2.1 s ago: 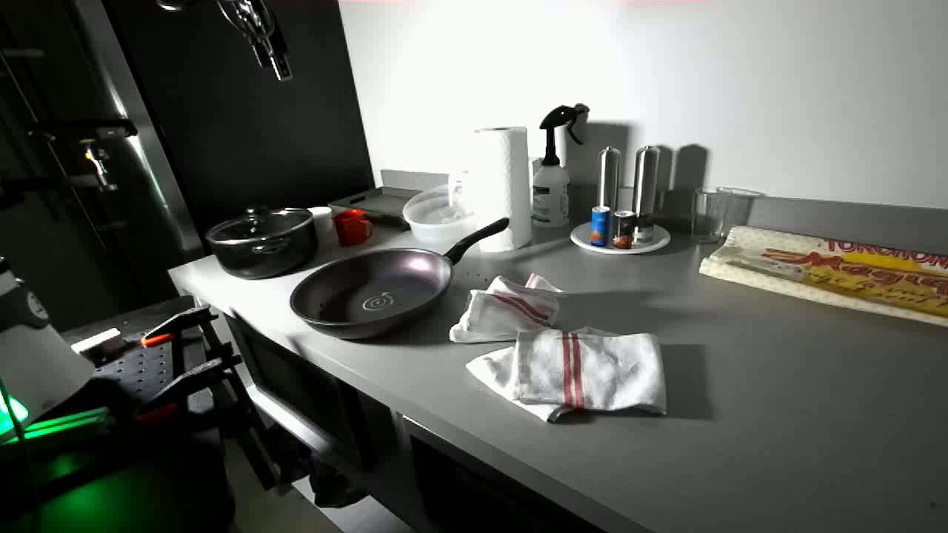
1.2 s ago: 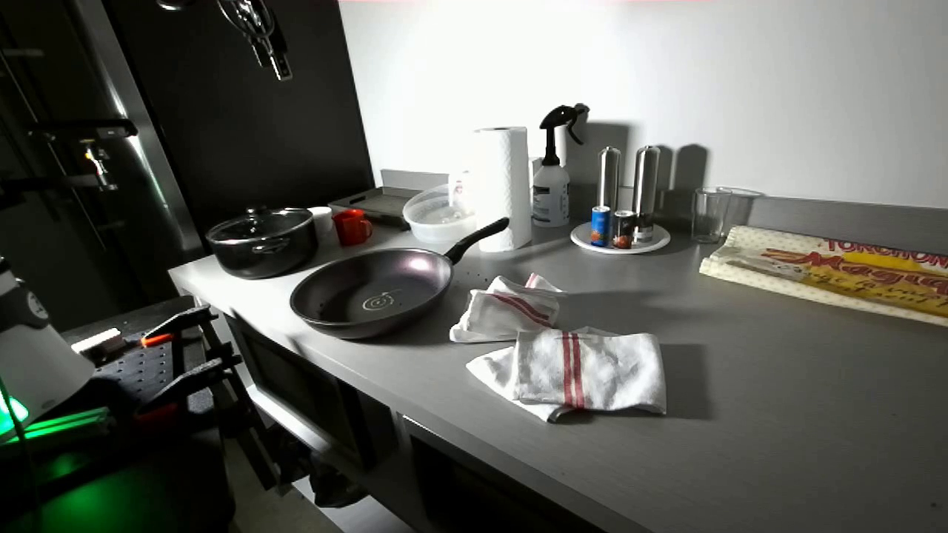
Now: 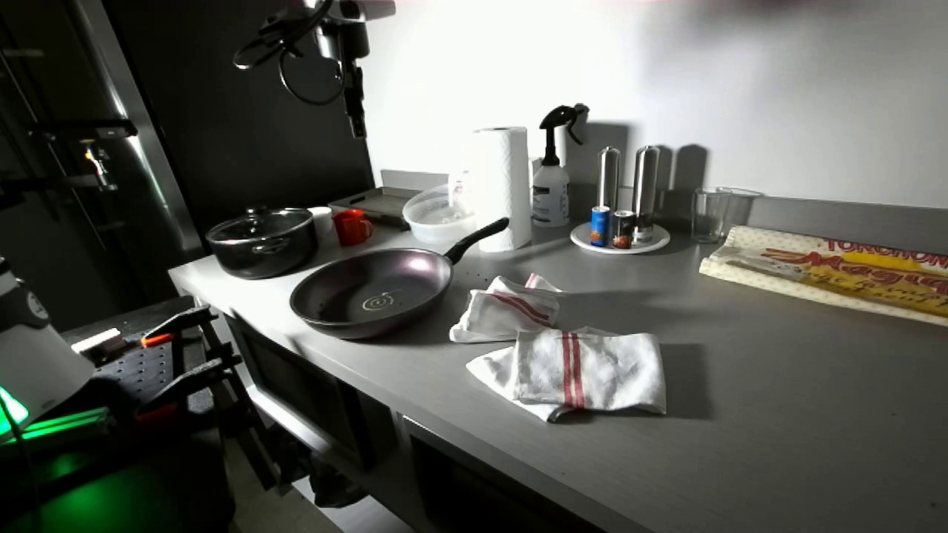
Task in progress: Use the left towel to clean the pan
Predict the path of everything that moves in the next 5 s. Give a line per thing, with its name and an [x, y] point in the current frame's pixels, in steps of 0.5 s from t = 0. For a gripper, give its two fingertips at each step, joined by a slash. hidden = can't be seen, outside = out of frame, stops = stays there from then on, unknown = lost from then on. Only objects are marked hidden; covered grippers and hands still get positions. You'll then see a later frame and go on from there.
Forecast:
white towel with red stripes: [507, 309] [507, 309] [507, 309] [507, 309] [507, 309] [507, 309] [507, 309] [508, 310] [510, 312] [514, 300] [518, 280]
gripper: [364, 139]/[362, 121] [410, 181]/[420, 161] [440, 219]/[459, 198] [459, 261]/[479, 238] [467, 296]/[482, 272] [490, 316]/[501, 293] [493, 322]/[502, 298] [490, 333]/[498, 309] [494, 336]/[500, 317] [506, 323]/[507, 317] [509, 292]/[509, 287]

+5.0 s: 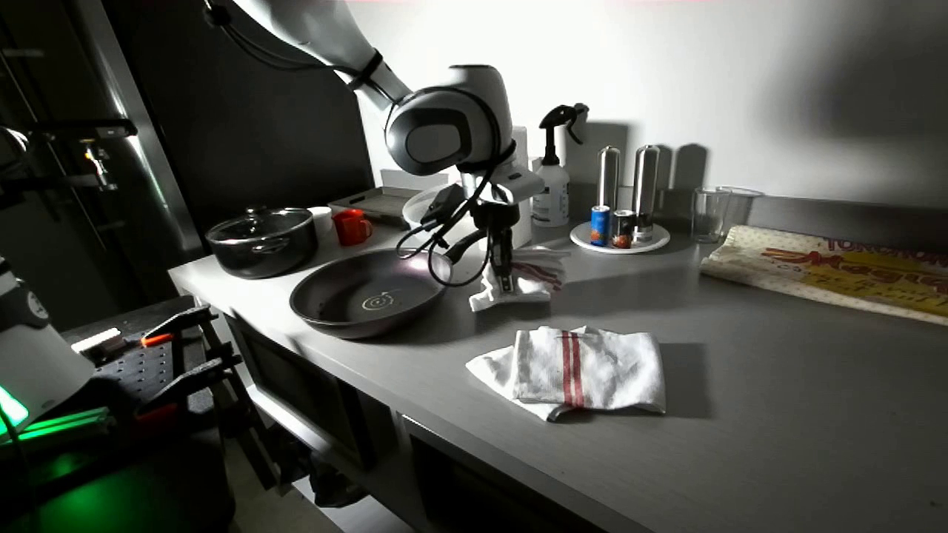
white towel with red stripes: [518, 280] [492, 230] [437, 209] [397, 222] [373, 244] [369, 258] [368, 271] [368, 281] [367, 282] [370, 284] [381, 292]
gripper: [509, 292]/[509, 287] [482, 247]/[482, 242] [433, 220]/[433, 216] [390, 232]/[389, 229] [365, 259]/[365, 256] [362, 271]/[362, 267] [364, 278]/[363, 275] [362, 296]/[361, 293] [360, 293]/[359, 291] [362, 296]/[361, 293] [374, 308]/[375, 304]

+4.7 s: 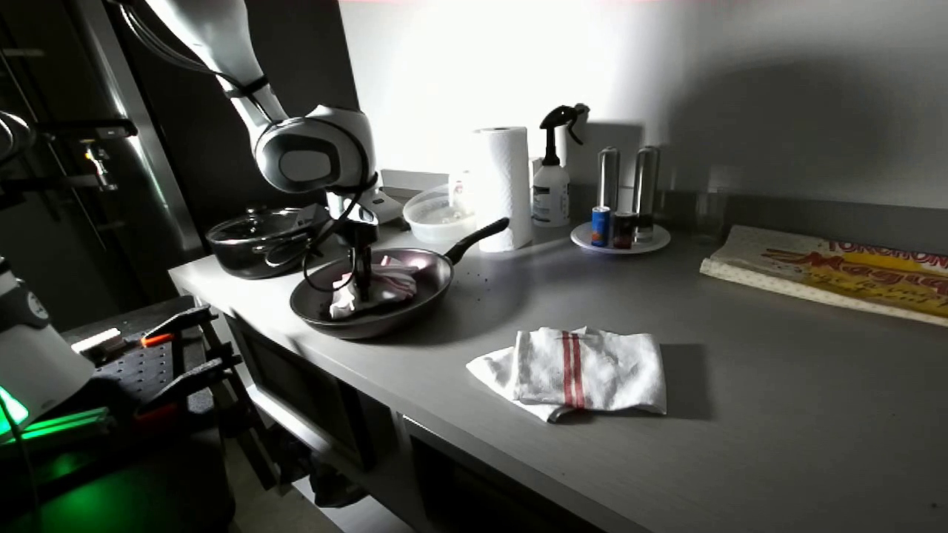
white towel with red stripes: [375, 287] [387, 296] [387, 295] [371, 282] [353, 269] [340, 268] [347, 269] [364, 273] [383, 276] [363, 266] [341, 263]
dark frying pan: [378, 289] [378, 289] [378, 289] [374, 278] [371, 269] [368, 267] [372, 268] [376, 270] [379, 272] [379, 266] [378, 264]
gripper: [367, 300]/[367, 297] [379, 314]/[380, 310] [382, 320]/[383, 315] [370, 304]/[370, 301] [350, 287]/[349, 284] [342, 281]/[338, 280] [347, 282]/[343, 281] [372, 293]/[370, 291] [386, 299]/[385, 296] [364, 284]/[361, 282] [340, 272]/[336, 272]

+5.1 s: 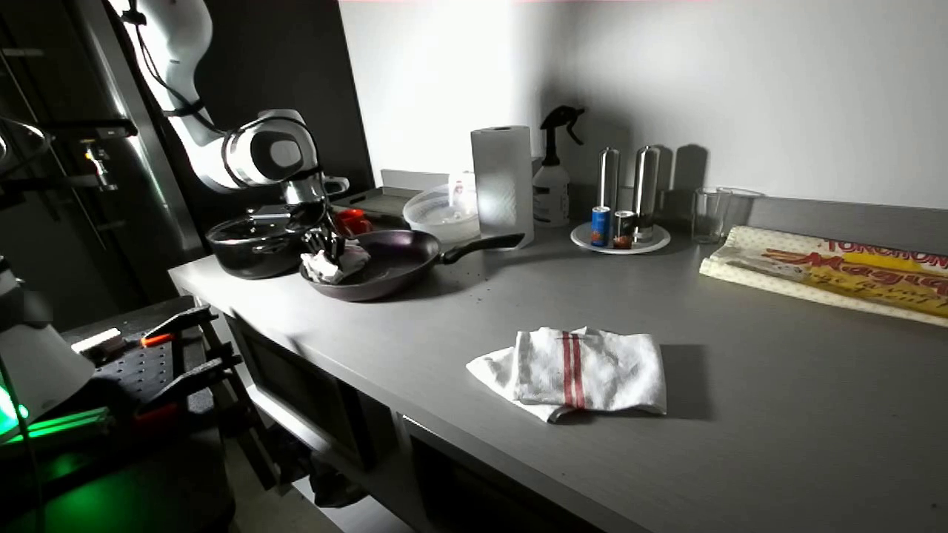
white towel with red stripes: [335, 262] [351, 262] [379, 265] [393, 262] [378, 261] [360, 257] [353, 260] [356, 267] [361, 266] [361, 262] [361, 246]
gripper: [339, 272]/[335, 272] [358, 273]/[354, 272] [387, 277]/[384, 276] [396, 279]/[394, 277] [382, 269]/[379, 268] [363, 264]/[360, 263] [356, 268]/[352, 267] [354, 282]/[351, 280] [363, 287]/[361, 284] [360, 277]/[358, 275] [359, 255]/[356, 252]

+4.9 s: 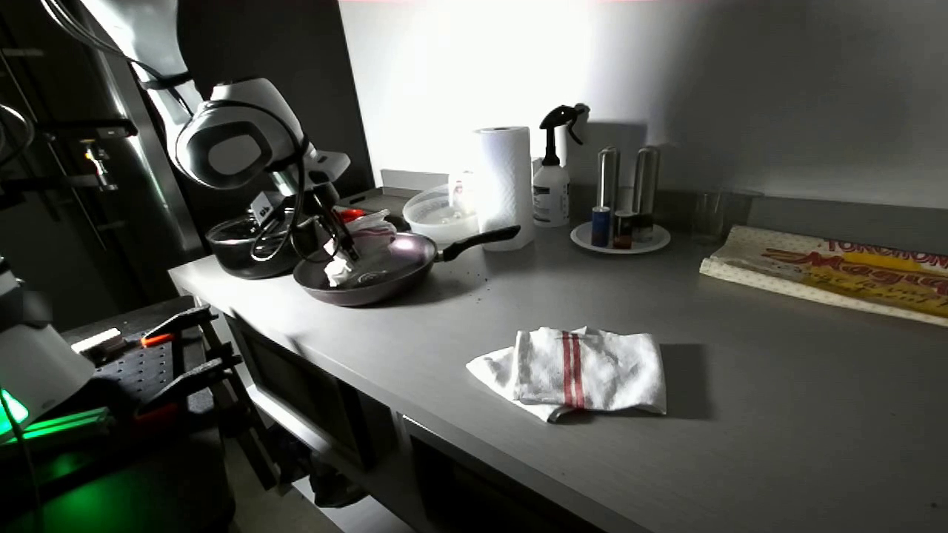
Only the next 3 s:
white towel with red stripes: [360, 247] [371, 236] [388, 246] [416, 273] [435, 309] stops
gripper: [357, 258]/[355, 256] [368, 245]/[366, 242] [381, 254]/[381, 250] [406, 284]/[407, 279] [425, 325]/[426, 319] [431, 324]/[433, 313] [427, 327]/[431, 300]

